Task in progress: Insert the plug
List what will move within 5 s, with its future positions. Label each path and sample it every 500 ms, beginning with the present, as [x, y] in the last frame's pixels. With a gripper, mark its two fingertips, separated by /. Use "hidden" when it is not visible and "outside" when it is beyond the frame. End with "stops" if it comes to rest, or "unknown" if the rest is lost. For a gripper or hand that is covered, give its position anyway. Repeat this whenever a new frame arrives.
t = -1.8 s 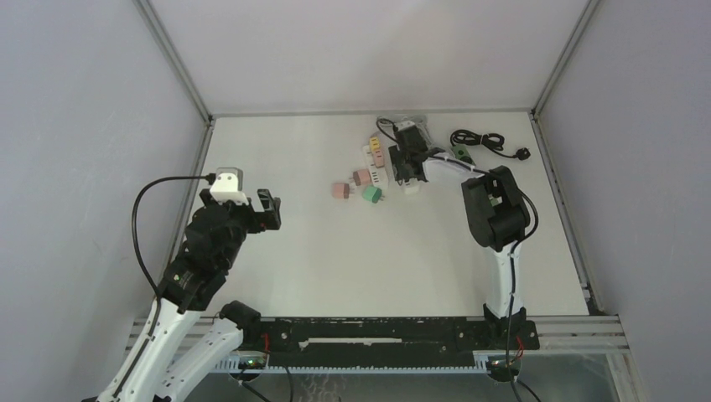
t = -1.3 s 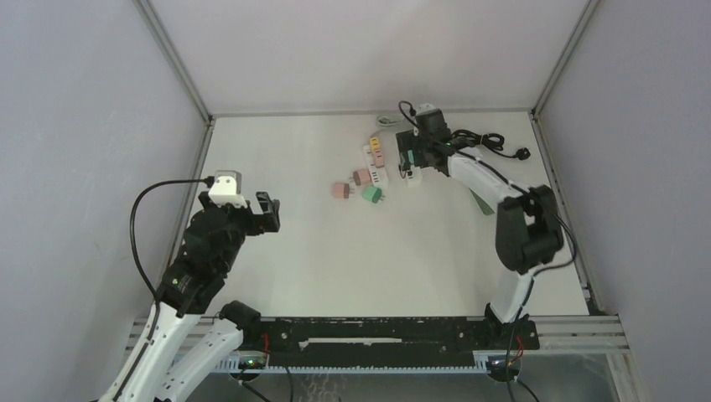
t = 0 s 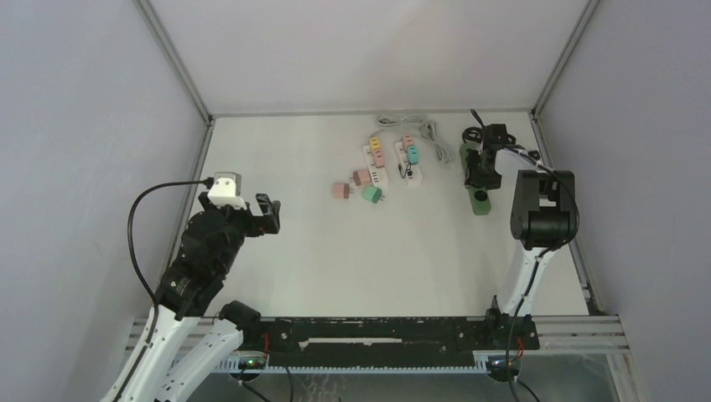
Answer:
green power strip: [474, 179] [482, 219] [453, 238] [395, 268] [392, 265] [388, 263] stops
robot's left gripper: [242, 200]/[277, 201] [240, 201]/[276, 202] [242, 201]/[277, 201] [246, 201]/[280, 202] [264, 204]/[296, 203] [288, 208]/[317, 202] [311, 188]/[337, 183] [326, 189]/[349, 187] [333, 194]/[349, 194] [333, 194]/[347, 196] [338, 189]/[352, 196]
robot's right gripper: [471, 186]/[487, 188] [474, 227]/[490, 231] [444, 246]/[461, 248] [390, 278]/[405, 272] [384, 276]/[397, 266] [387, 249]/[414, 234] [418, 235]/[446, 228] [426, 230]/[454, 227] [432, 227]/[460, 226] [429, 228]/[456, 227] [420, 227]/[446, 223]

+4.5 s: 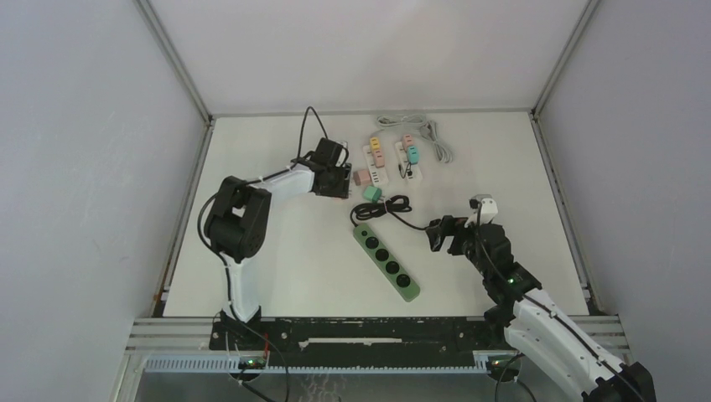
pink plug: [341, 191] hidden hidden [375, 231] hidden hidden hidden [380, 219] stops
robot's left gripper: [333, 194]/[347, 196] [338, 189]/[352, 196] [356, 208]/[365, 224] [371, 223]/[373, 242] [376, 228]/[376, 247] [378, 231]/[377, 249] [367, 215]/[375, 238] [359, 211]/[379, 242] [368, 207]/[389, 233] [377, 213]/[387, 227] [378, 211]/[389, 224]
robot's right gripper: [429, 228]/[456, 227] [420, 227]/[446, 223] [411, 229]/[434, 226] [391, 221]/[412, 216] [375, 237]/[391, 230] [376, 240]/[379, 238] [377, 228]/[382, 226] [377, 221]/[383, 219] stops

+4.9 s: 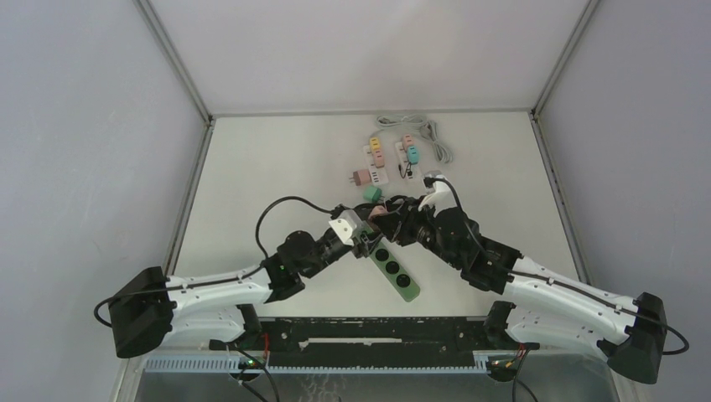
pink plug: [379, 213] [376, 227] [375, 232] [374, 230] [374, 224] [377, 219] [377, 222] hidden hidden hidden hidden
robot's left gripper: [377, 209]/[390, 225] [380, 216]/[389, 231] [380, 224]/[387, 240] [379, 223]/[386, 239] [368, 222]/[379, 243] [331, 216]/[356, 230] [327, 232]/[348, 231] [343, 243]/[356, 238] [350, 238]/[360, 233] stops
robot's right gripper: [374, 219]/[380, 217] [374, 224]/[383, 222] [370, 228]/[388, 222] [373, 237]/[379, 235] [374, 234]/[380, 230] [377, 220]/[383, 215] [377, 231]/[383, 226] [372, 237]/[378, 232] [370, 240]/[376, 235] stops

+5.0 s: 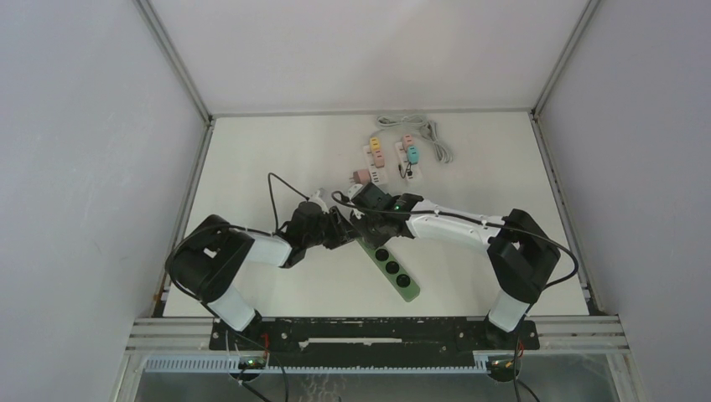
robot's right gripper: [369, 243]/[375, 238] [369, 244]/[374, 239] [369, 244]/[375, 238] [368, 246]/[374, 240] [369, 247]/[375, 241] [370, 248]/[376, 242] [370, 248]/[377, 243] [370, 249]/[376, 244] [368, 246]/[375, 241] [368, 258]/[381, 247] [366, 246]/[379, 237]

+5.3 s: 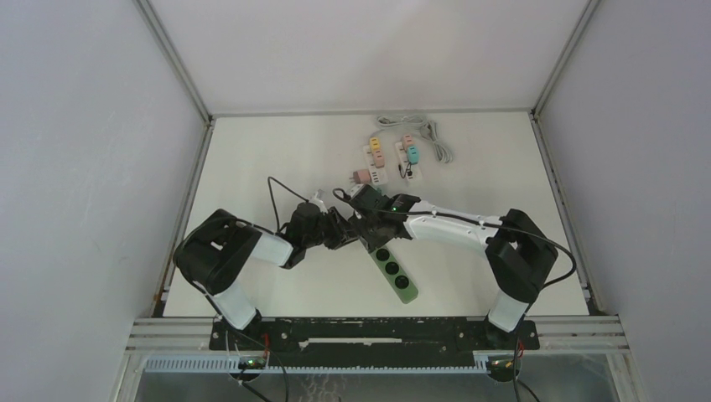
pink plug: [361, 177] [361, 177] [361, 177] [361, 177] [361, 177] [361, 177] [361, 177] [363, 177] [364, 178] [354, 192] [342, 204]
robot's left gripper: [358, 236]/[363, 233] [358, 237]/[363, 233] [356, 238]/[363, 233] [340, 233]/[354, 227] [329, 182]/[354, 183] [335, 174]/[356, 187] [345, 172]/[362, 184] [348, 173]/[363, 182] [355, 180]/[364, 185] [340, 197]/[349, 202] [331, 208]/[340, 211]
robot's right gripper: [367, 246]/[378, 238] [370, 245]/[377, 240] [370, 245]/[377, 240] [375, 229]/[397, 215] [415, 232]/[444, 222] [421, 229]/[451, 220] [420, 227]/[450, 218] [419, 229]/[448, 219] [418, 230]/[446, 220] [416, 233]/[442, 223] [400, 235]/[425, 224]

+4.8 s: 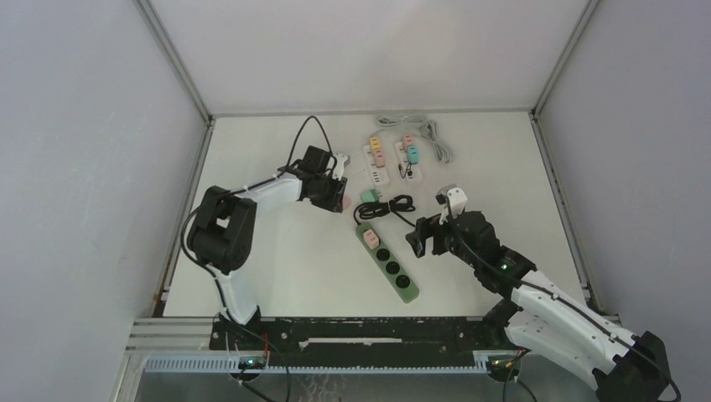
pink plug: [343, 202] [339, 209] [348, 207] [360, 208] [364, 213] [368, 213] [377, 215] [389, 229] hidden hidden hidden
robot's left gripper: [332, 207]/[341, 210] [330, 217]/[338, 219] [341, 213]/[348, 217] [354, 213]/[361, 220] [359, 216]/[365, 223] [359, 215]/[366, 224] [347, 214]/[362, 228] [328, 228]/[347, 228] [333, 235]/[348, 229] [346, 231]/[356, 224] [351, 234]/[360, 228]
robot's right gripper: [407, 236]/[433, 225] [385, 236]/[410, 226] [374, 219]/[399, 216] [367, 209]/[387, 210] [362, 211]/[375, 212] [363, 211]/[369, 212] [375, 217]/[382, 216] [385, 233]/[393, 229] [391, 249]/[398, 243] [385, 252]/[392, 246] [382, 253]/[389, 247]

